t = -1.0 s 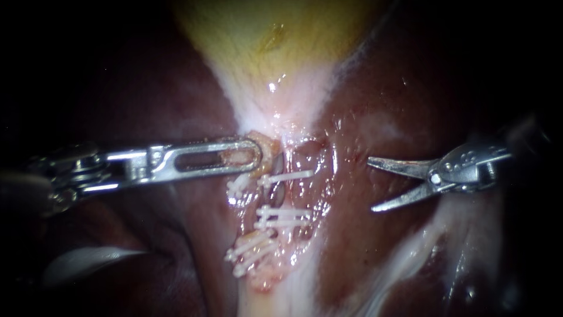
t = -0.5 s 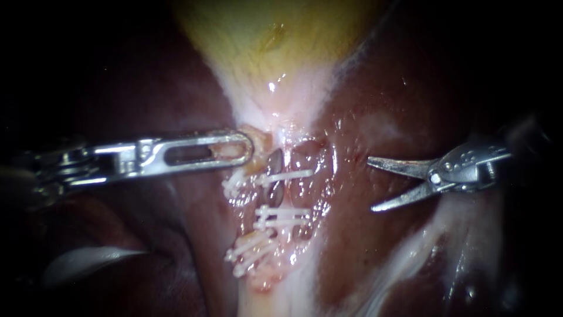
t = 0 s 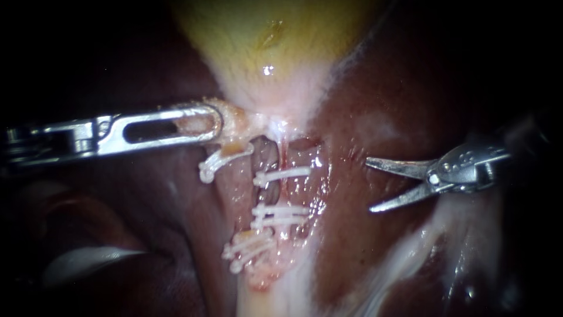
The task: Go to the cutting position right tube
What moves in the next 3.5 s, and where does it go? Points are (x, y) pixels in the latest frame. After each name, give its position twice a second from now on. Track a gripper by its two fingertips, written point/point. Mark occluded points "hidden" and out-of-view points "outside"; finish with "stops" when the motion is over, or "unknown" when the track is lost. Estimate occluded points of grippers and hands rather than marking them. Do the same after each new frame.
thin red tube with white clips: (284, 188) (283, 188) (283, 188) (283, 188) (283, 188) (276, 189) (268, 190) (268, 189)
right gripper: (366, 160)/(369, 210) (340, 163)/(334, 209) (316, 185)/(309, 222) (304, 187)/(290, 218) (292, 190)/(270, 215) (262, 187)/(254, 217) (231, 183)/(238, 220) (218, 185)/(224, 221)

